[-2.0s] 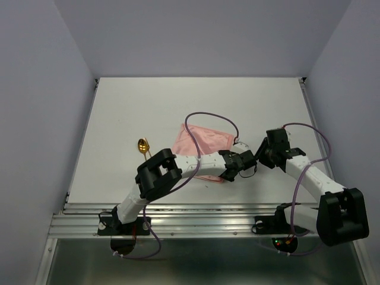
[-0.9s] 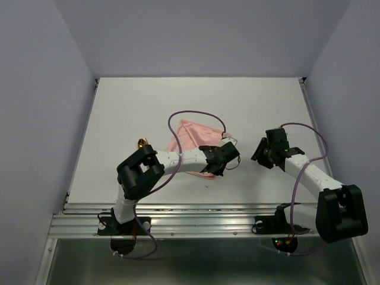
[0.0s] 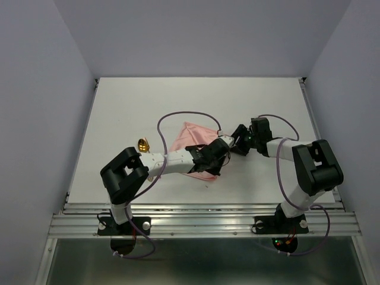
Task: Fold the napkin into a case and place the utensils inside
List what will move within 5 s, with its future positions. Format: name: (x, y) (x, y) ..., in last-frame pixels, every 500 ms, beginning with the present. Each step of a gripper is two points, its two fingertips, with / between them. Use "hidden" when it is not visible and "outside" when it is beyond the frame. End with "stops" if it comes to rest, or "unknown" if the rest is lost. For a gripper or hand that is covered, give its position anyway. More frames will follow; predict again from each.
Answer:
pink cloth napkin: (198, 151) (199, 151) (198, 152) (198, 154) (198, 154) (198, 154) (198, 154) (201, 153) (207, 153) (237, 147) (278, 150)
robot's left gripper: (218, 170)/(218, 170) (218, 170)/(218, 170) (214, 166)/(224, 172) (209, 165)/(223, 173) (215, 173)/(225, 180) (212, 174)/(218, 178) (213, 173)/(217, 176) (215, 174)/(215, 174) (222, 172)/(222, 172) (243, 161)/(243, 161) (285, 157)/(285, 157)
robot's right gripper: (222, 144)/(229, 149) (225, 145)/(225, 145) (225, 146)/(225, 146) (224, 147)/(224, 147) (224, 147)/(224, 147) (224, 147)/(224, 147) (224, 147)/(224, 147) (224, 147)/(224, 147) (229, 141)/(229, 141) (248, 123)/(248, 123) (296, 118)/(296, 118)

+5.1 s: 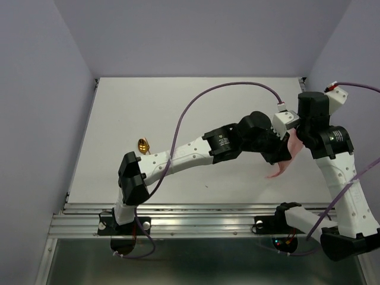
pink cloth napkin: (286, 151) (274, 155) (257, 153) (258, 139) (270, 144) (278, 168) (257, 163) (248, 156) (241, 150) (228, 143) (230, 148)
robot's left gripper: (291, 158)/(291, 158) (264, 165)/(264, 165) (243, 161)/(243, 161) (253, 144)/(253, 144) (272, 163)/(272, 163) (278, 180)/(278, 180) (236, 160)/(236, 160) (228, 160)/(228, 160) (220, 176)/(229, 179) (209, 168)/(219, 171) (179, 146)/(191, 146)
robot's right gripper: (304, 117)/(304, 117) (279, 127)/(279, 127) (253, 128)/(253, 128) (271, 103)/(271, 103) (295, 121)/(295, 121) (295, 137)/(295, 137) (250, 131)/(250, 131) (236, 132)/(236, 132) (224, 119)/(224, 119) (212, 121)/(212, 121) (206, 136)/(206, 136)

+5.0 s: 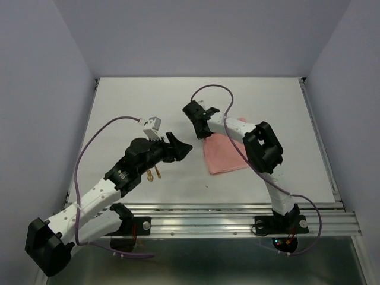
pink cloth napkin: (230, 148) (229, 149) (229, 149) (229, 149) (228, 149) (228, 149) (223, 156) (216, 165) stops
robot's left gripper: (179, 146)/(191, 146) (174, 147)/(186, 145) (191, 138)/(199, 137) (201, 133)/(206, 132) (195, 136)/(200, 135) (195, 136)/(200, 135) (194, 136)/(200, 136) (192, 141)/(199, 142) (191, 147)/(191, 147) (191, 175)/(191, 175) (196, 180)/(196, 180)
robot's right gripper: (206, 136)/(206, 136) (197, 137)/(207, 134) (237, 116)/(244, 119) (239, 125)/(240, 125) (236, 125)/(237, 125) (236, 117)/(238, 117) (237, 120)/(238, 120) (243, 138)/(244, 139) (240, 139)/(242, 139) (239, 158)/(254, 162) (238, 170)/(251, 173)

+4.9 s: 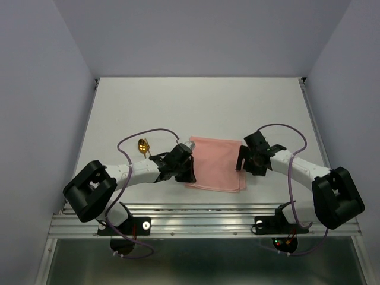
robot's left gripper: (195, 180)/(195, 180) (200, 178)/(200, 178) (198, 173)/(198, 173) (196, 169)/(196, 169) (196, 169)/(196, 169) (197, 167)/(197, 167) (197, 167)/(197, 167) (197, 168)/(197, 168) (210, 178)/(211, 179) (225, 187)/(230, 191) (227, 187)/(231, 190)
robot's right gripper: (238, 170)/(252, 173) (240, 171)/(246, 173) (240, 166)/(245, 167) (236, 181)/(243, 184) (233, 184)/(239, 186) (232, 185)/(237, 187) (232, 189)/(234, 190) (236, 187)/(238, 187) (234, 185)/(241, 187) (237, 188)/(237, 188) (236, 188)/(236, 188)

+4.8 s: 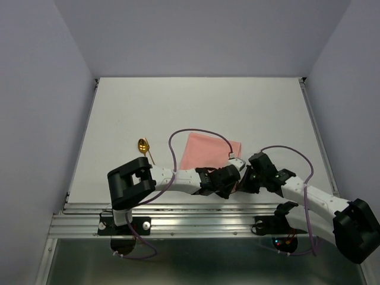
robot's left gripper: (226, 190)/(230, 192) (228, 186)/(232, 188) (230, 186)/(230, 186) (230, 185)/(230, 185) (231, 182)/(231, 182) (224, 170)/(224, 170) (227, 143)/(231, 143) (211, 145)/(218, 146) (214, 144)/(221, 146) (214, 149)/(221, 150) (224, 145)/(235, 148)
robot's right gripper: (236, 188)/(236, 188) (235, 188)/(235, 188) (235, 188)/(235, 188) (235, 188)/(235, 188) (236, 188)/(236, 188) (236, 188)/(236, 188) (242, 152)/(254, 158) (237, 147)/(246, 150) (237, 144)/(237, 144) (235, 152)/(235, 152) (250, 139)/(264, 148)

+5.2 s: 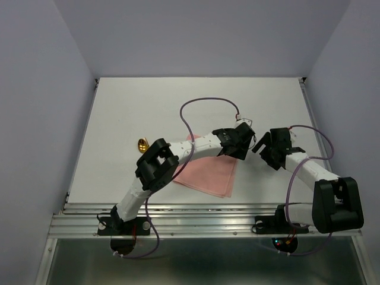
pink cloth napkin: (207, 166) (207, 166) (208, 165) (208, 165) (208, 165) (210, 162) (211, 160) (216, 163) (223, 168) stops
robot's left gripper: (230, 151)/(241, 155) (230, 146)/(241, 150) (228, 148)/(237, 151) (235, 149)/(235, 149) (235, 150)/(235, 150) (238, 144)/(238, 144) (237, 141)/(237, 141) stops
robot's right gripper: (255, 150)/(269, 162) (261, 150)/(274, 163) (262, 152)/(275, 165) (261, 151)/(274, 164) (248, 150)/(261, 161) (234, 164)/(247, 172) (226, 170)/(234, 174) (239, 171)/(239, 171) (247, 171)/(247, 171) (247, 174)/(247, 174) (241, 166)/(251, 169)

